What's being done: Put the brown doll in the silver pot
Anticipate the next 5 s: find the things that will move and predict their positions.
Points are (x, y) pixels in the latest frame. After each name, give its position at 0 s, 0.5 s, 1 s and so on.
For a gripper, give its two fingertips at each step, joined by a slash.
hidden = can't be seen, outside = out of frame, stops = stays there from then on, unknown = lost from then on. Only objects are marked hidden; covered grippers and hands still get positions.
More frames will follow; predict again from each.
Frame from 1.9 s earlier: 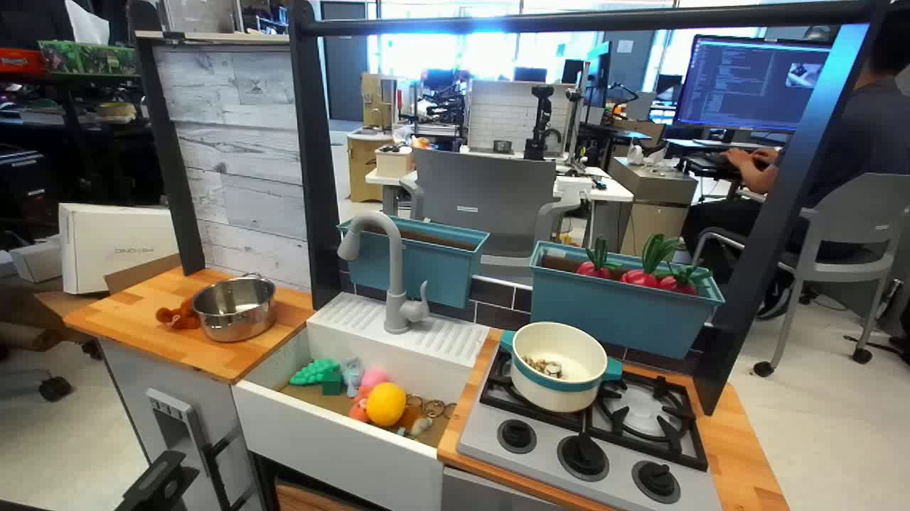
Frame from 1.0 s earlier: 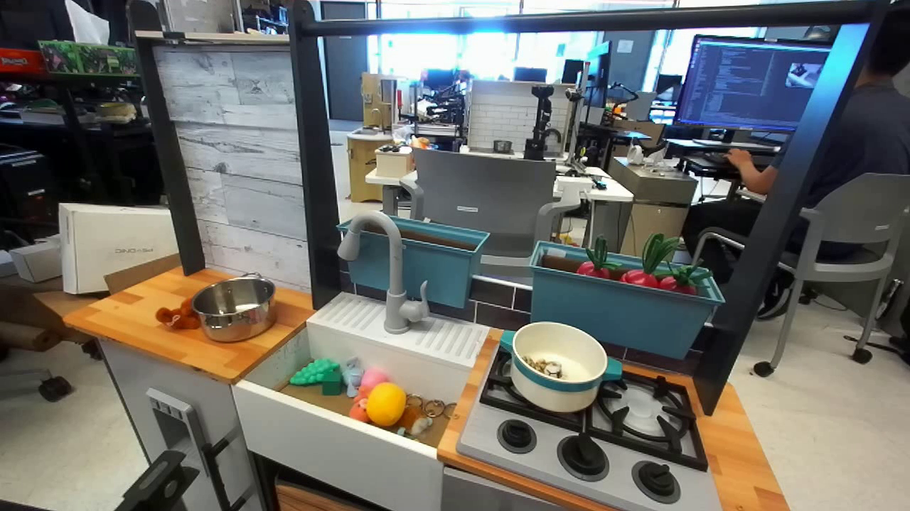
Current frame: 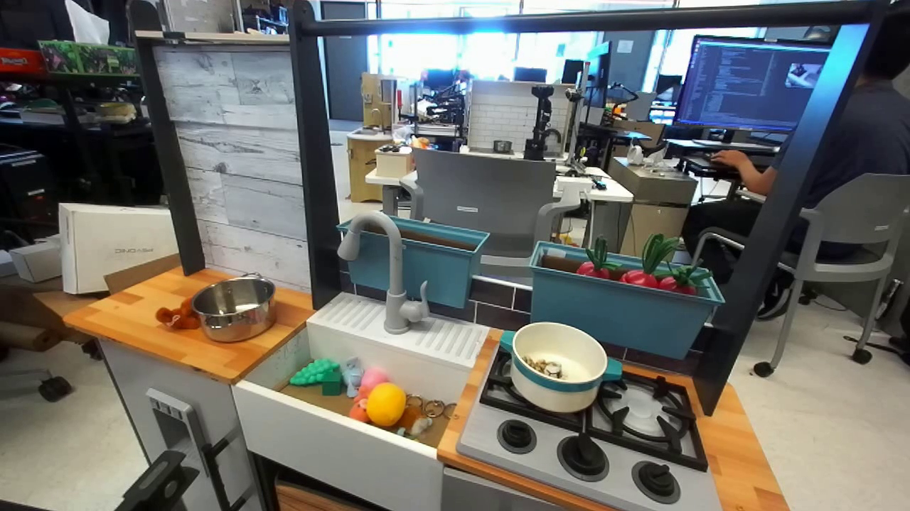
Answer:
gripper: outside (161, 212)/(23, 177) (196, 326)/(110, 292) (204, 354)/(135, 329) (180, 331)/(101, 315) (217, 322)/(155, 314) (239, 312)/(184, 302) (195, 300)/(136, 287) (200, 291)/(144, 279) (202, 312)/(148, 300) (211, 313)/(160, 301)

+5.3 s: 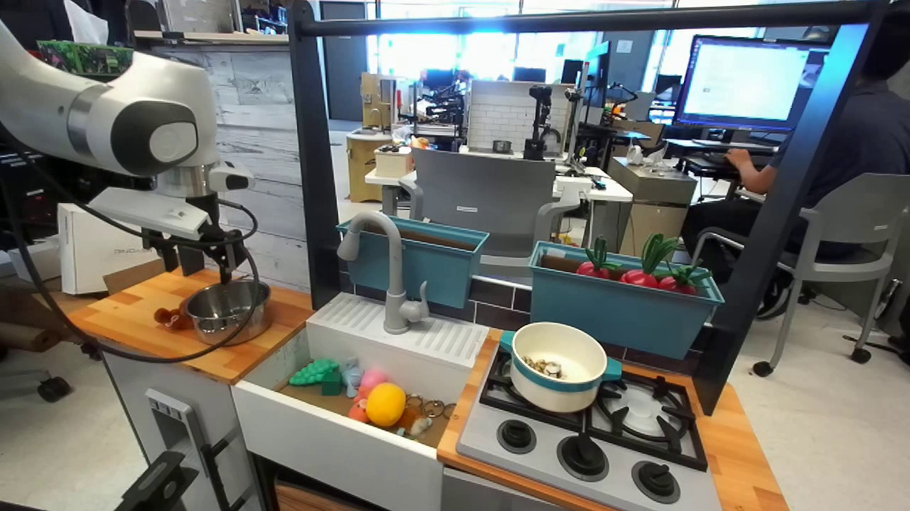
brown doll: (175, 317) (175, 317) (175, 317) (175, 316) (179, 315) (178, 316) (178, 317) (180, 317) (190, 314) (206, 298) (207, 296)
silver pot: (229, 311) (230, 311) (230, 311) (231, 310) (242, 301) (239, 297) (246, 289) (250, 289) (245, 297) (258, 313) (265, 317)
gripper: (224, 281)/(174, 269) (171, 275)/(112, 260) (153, 315)/(90, 299) (177, 336)/(117, 321) (199, 327)/(145, 313) (198, 333)/(145, 320) (203, 339)/(152, 327) (197, 331)/(156, 322) (195, 331)/(182, 329) (198, 307)/(197, 307) (207, 298)/(195, 296)

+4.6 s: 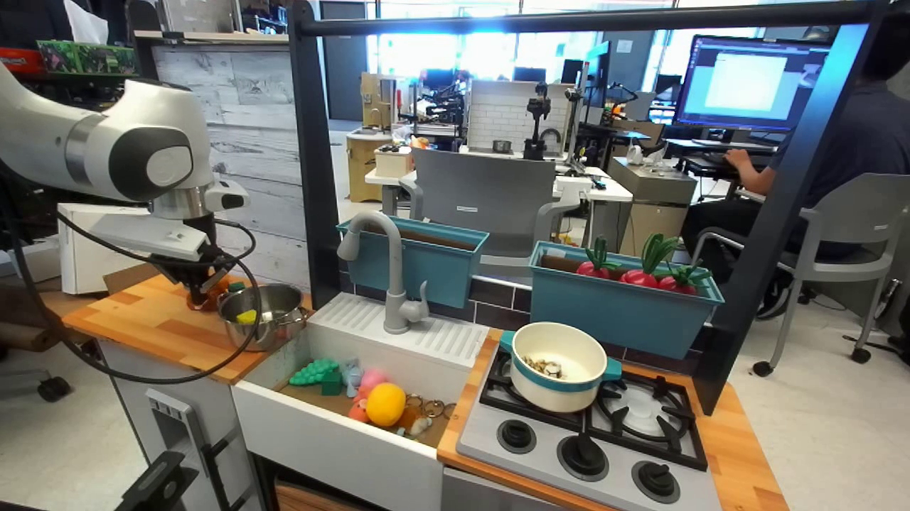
brown doll: (209, 294) (207, 297) (206, 299) (206, 299) (207, 298) (212, 298) (224, 287) (237, 273) (234, 265) (223, 269) (220, 274)
silver pot: (263, 317) (265, 317) (267, 317) (267, 318) (267, 318) (269, 314) (271, 308) (275, 301) stops
yellow block: (247, 317) (251, 317) (255, 319) (256, 319) (256, 319) (253, 315) (255, 307) (265, 303) hidden hidden (288, 311)
gripper: (200, 302)/(199, 302) (209, 300)/(191, 297) (219, 302)/(172, 296) (220, 307)/(169, 301) (233, 294)/(187, 288) (225, 303)/(205, 300) (218, 289)/(216, 288) (238, 276)/(236, 276) (237, 261)/(235, 261) (223, 266)/(221, 266) (221, 269)/(219, 268)

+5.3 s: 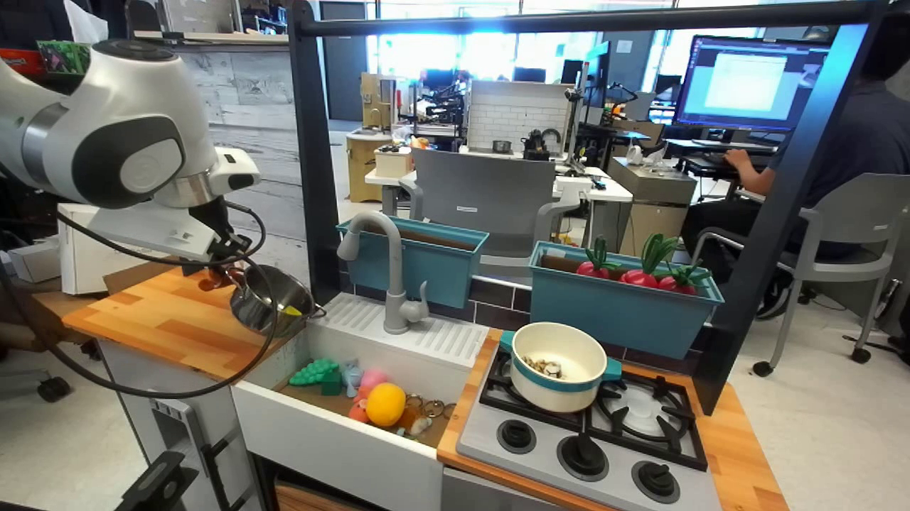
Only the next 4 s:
brown doll: (219, 277) (215, 321) (200, 352) (199, 362) (283, 335) (365, 345) (361, 349) (320, 360) (321, 389)
silver pot: (273, 301) (281, 318) (305, 358) (305, 368) (326, 373) (330, 377) stops
yellow block: (290, 311) (303, 322) (320, 377) (324, 380) (344, 391) (342, 396) stops
yellow ball: (385, 405) (385, 405) (385, 405) (385, 405) (388, 406) (400, 415) stops
gripper: (220, 274)/(218, 274) (212, 316)/(210, 316) (200, 355)/(198, 355) (199, 362)/(196, 361) (282, 336)/(280, 336) (368, 345)/(367, 344) (361, 348)/(360, 348) (322, 357)/(319, 357) (327, 360)/(311, 356)

